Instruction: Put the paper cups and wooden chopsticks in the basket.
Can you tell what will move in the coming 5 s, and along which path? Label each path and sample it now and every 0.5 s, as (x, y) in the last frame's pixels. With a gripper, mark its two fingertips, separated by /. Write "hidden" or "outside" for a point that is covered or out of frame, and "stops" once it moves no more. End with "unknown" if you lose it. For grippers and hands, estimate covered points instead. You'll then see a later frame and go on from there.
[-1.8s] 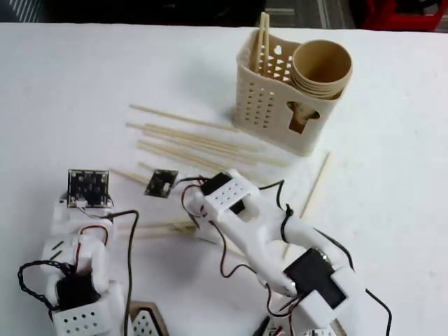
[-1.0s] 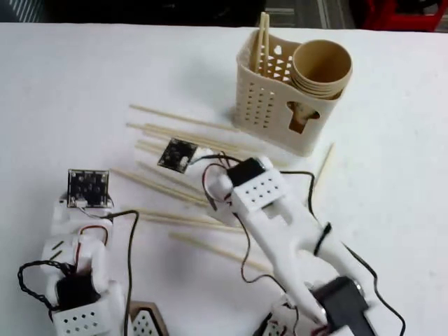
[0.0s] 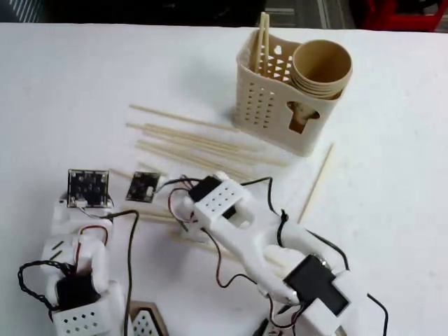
wooden chopstick: (195, 220) (199, 212) (202, 204) (205, 188) (208, 144) (247, 65) (266, 39) (264, 54) (260, 69) (263, 70) (263, 70)
wooden chopstick: (194, 223) (197, 215) (200, 207) (203, 191) (206, 146) (245, 67) (264, 41) (262, 54) (259, 68) (265, 74) (265, 74)
wooden chopstick: (227, 228) (229, 221) (230, 214) (234, 208) (246, 209) (232, 222) (226, 227) stops
left gripper: (78, 188)/(87, 188) (78, 188)/(87, 188) (78, 188)/(87, 188) (78, 188)/(87, 188) (78, 188)/(87, 188) (78, 188)/(87, 188) (78, 188)/(87, 188) (78, 188)/(87, 188) (78, 188)/(87, 188) (78, 188)/(87, 188) (100, 168)/(114, 175)
right gripper: (193, 230)/(198, 214) (197, 220)/(202, 208) (202, 210)/(206, 201) (206, 194)/(210, 188) (209, 152)/(215, 147) (243, 61)/(252, 58) (258, 18)/(270, 16) (262, 28)/(277, 25) (265, 62)/(284, 59) (270, 140)/(287, 136) (300, 137)/(313, 136)

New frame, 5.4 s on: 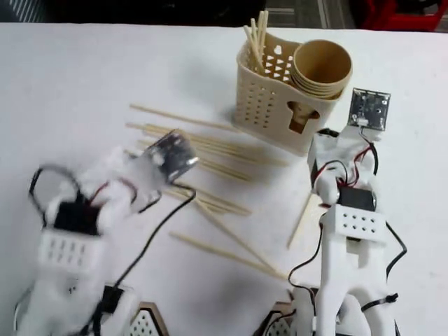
wooden chopstick: (226, 227) (226, 227) (228, 219) (236, 187) (225, 183) (214, 178) (208, 180) (207, 191) stops
wooden chopstick: (167, 191) (167, 191) (167, 191) (161, 191) (143, 189) (126, 188) (118, 176) hidden hidden (92, 247) (92, 247)
wooden chopstick: (190, 195) (190, 195) (190, 195) (188, 194) (179, 188) (170, 183) (160, 170) (165, 126) hidden hidden hidden
wooden chopstick: (195, 188) (195, 188) (194, 188) (192, 189) (183, 184) (174, 179) (164, 167) (168, 123) hidden hidden hidden
left gripper: (143, 160)/(161, 188) (189, 171)/(189, 201) (200, 181)/(199, 204) (200, 188)/(200, 196) (186, 183)/(186, 191) (171, 177)/(172, 186) (154, 167)/(155, 175) (167, 119)/(171, 126) (208, 83)/(213, 89) (249, 48)/(255, 52) (265, 34)/(275, 40)
right gripper: (322, 130)/(332, 131) (335, 129)/(343, 131) stops

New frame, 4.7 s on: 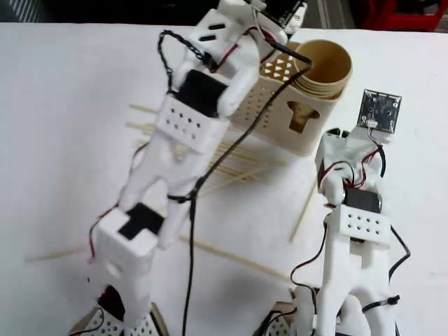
left gripper: (266, 34)/(272, 37) (264, 35)/(277, 42) (262, 36)/(281, 46) (168, 29)/(202, 41) (96, 34)/(136, 46) (55, 57)/(92, 65) (59, 118)/(85, 120) (79, 153)/(90, 155) (76, 179)/(85, 178) (71, 183)/(80, 182) (71, 183)/(80, 182)
right gripper: (335, 129)/(345, 131) (335, 129)/(345, 131) (335, 129)/(345, 131) (331, 128)/(342, 130) (328, 128)/(338, 130) (325, 129)/(335, 131) (322, 129)/(333, 131) (322, 129)/(333, 131) (294, 134)/(308, 132) (204, 167)/(216, 148) (187, 174)/(198, 153)

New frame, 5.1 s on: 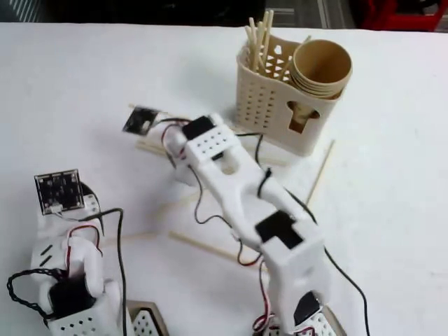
wooden chopstick: (207, 191) (207, 191) (208, 195) (209, 204) (211, 212) stops
wooden chopstick: (193, 164) (193, 164) (193, 170) (193, 177) (194, 180) (194, 179) (194, 176) (190, 184) stops
wooden chopstick: (195, 160) (195, 160) (194, 166) (191, 164) (190, 161) (194, 174) (196, 172) (191, 172) (189, 173) (191, 177) (192, 179)
wooden chopstick: (212, 165) (212, 165) (212, 173) (213, 180) (214, 181) (213, 181) (213, 180) (213, 184) (214, 185) stops
right gripper: (183, 175)/(194, 154) (179, 172)/(188, 153) (181, 173)/(187, 160) (182, 166)/(185, 158) (180, 160)/(184, 151) (180, 170)/(186, 160) (182, 172)/(186, 164) (178, 176)/(183, 162) (179, 179)/(186, 162) (182, 187)/(188, 170) (184, 187)/(188, 174)

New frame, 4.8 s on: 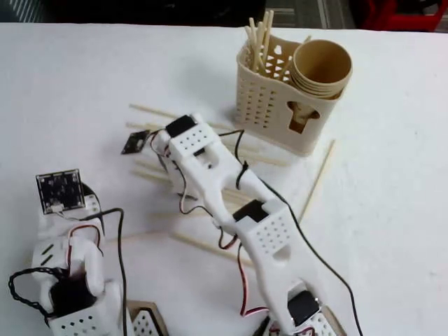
wooden chopstick: (214, 188) (214, 186) (214, 187) (214, 187) (214, 187) (214, 187) (214, 187) (214, 187) (215, 183) (213, 176) (214, 168)
right gripper: (184, 192)/(190, 175) (183, 180)/(186, 173) (181, 180)/(187, 167) (183, 182)/(188, 170) (184, 185)/(189, 173) (182, 177)/(187, 162) (184, 183)/(191, 166) (188, 187)/(195, 172) (195, 182)/(198, 174) (193, 176)/(196, 169) (195, 168)/(197, 161)

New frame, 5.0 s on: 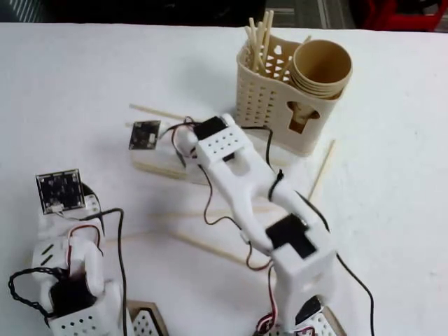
wooden chopstick: (214, 168) (228, 100) (252, 39) (284, 35) (287, 49) hidden hidden (286, 77) stops
left gripper: (71, 183)/(81, 182) (71, 183)/(81, 182) (71, 183)/(81, 182) (71, 183)/(81, 182) (71, 183)/(81, 182) (72, 182)/(82, 181) (83, 179)/(100, 183) (124, 184)/(145, 205) (144, 199)/(162, 232) (167, 214)/(175, 251) (186, 218)/(190, 253)
right gripper: (195, 168)/(197, 161) (212, 90)/(218, 85) (237, 15)/(246, 12) (277, 6)/(288, 4) (282, 24)/(298, 22) (284, 67)/(308, 64) (296, 110)/(316, 109) (327, 133)/(342, 134) (336, 134)/(351, 137) (338, 135)/(353, 137) (342, 135)/(357, 139)

